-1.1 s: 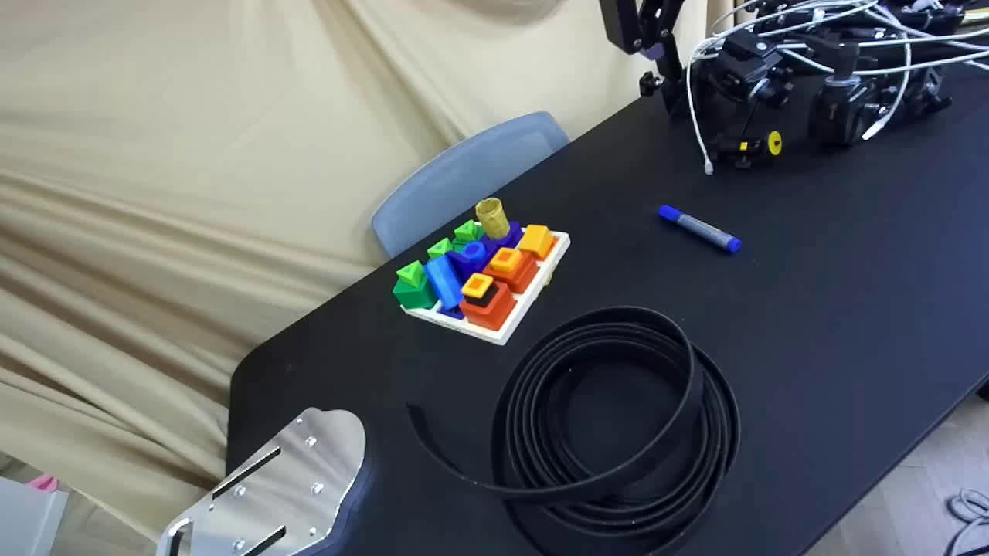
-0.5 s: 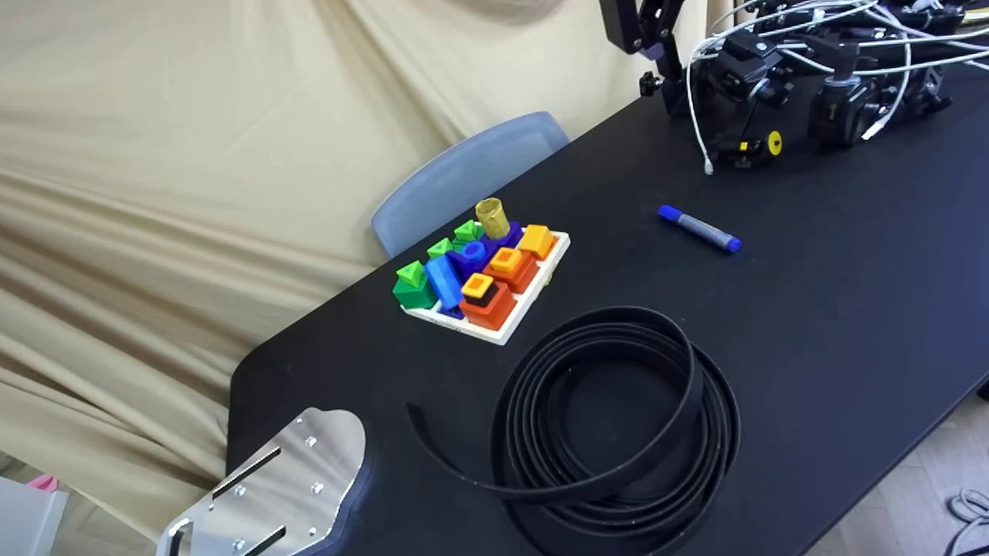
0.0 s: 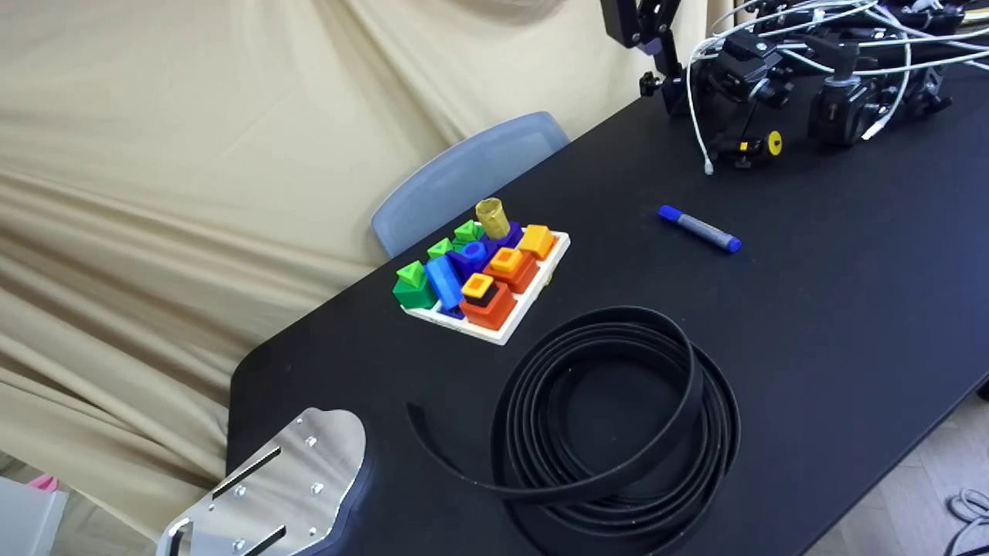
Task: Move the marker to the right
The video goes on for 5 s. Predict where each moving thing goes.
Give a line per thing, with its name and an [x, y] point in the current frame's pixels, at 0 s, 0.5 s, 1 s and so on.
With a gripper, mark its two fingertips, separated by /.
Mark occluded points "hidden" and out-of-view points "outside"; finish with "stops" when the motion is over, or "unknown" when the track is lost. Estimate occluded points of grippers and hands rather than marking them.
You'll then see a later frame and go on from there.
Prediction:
blue and grey marker: [700, 229] [700, 229] [700, 229] [700, 229] [700, 229] [700, 229] [703, 227] [714, 223] [725, 218] [772, 198] [892, 146]
black two-finger gripper: [669, 82]/[677, 56] [700, 76]/[730, 43] [709, 127]/[764, 87] [714, 159]/[777, 121] [711, 184]/[768, 149] [687, 213]/[738, 174] [670, 224]/[716, 188] [683, 220]/[717, 192] [697, 216]/[718, 196] [706, 213]/[719, 199] outside

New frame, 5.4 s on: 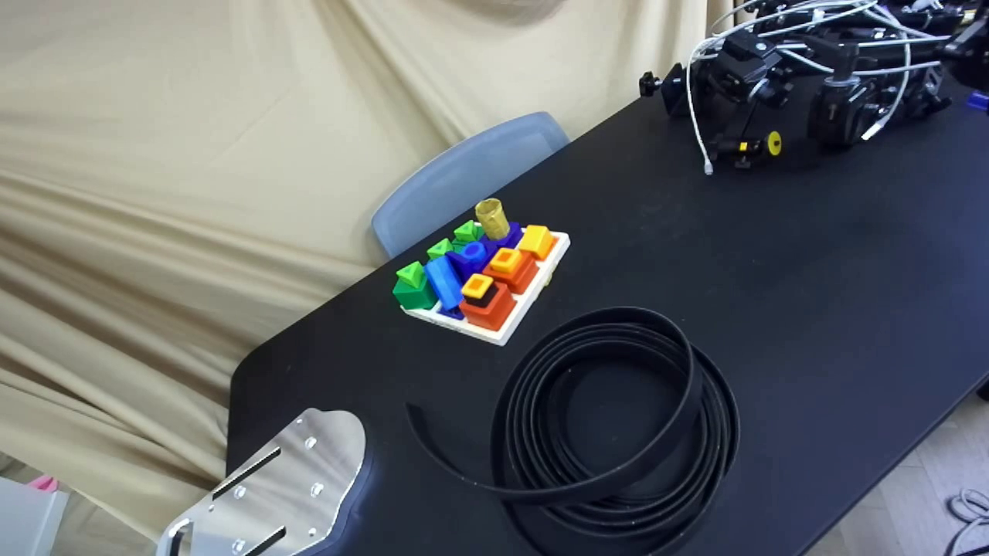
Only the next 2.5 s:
blue and grey marker: [987, 105] hidden [987, 97] [975, 118] [963, 139] [955, 153]

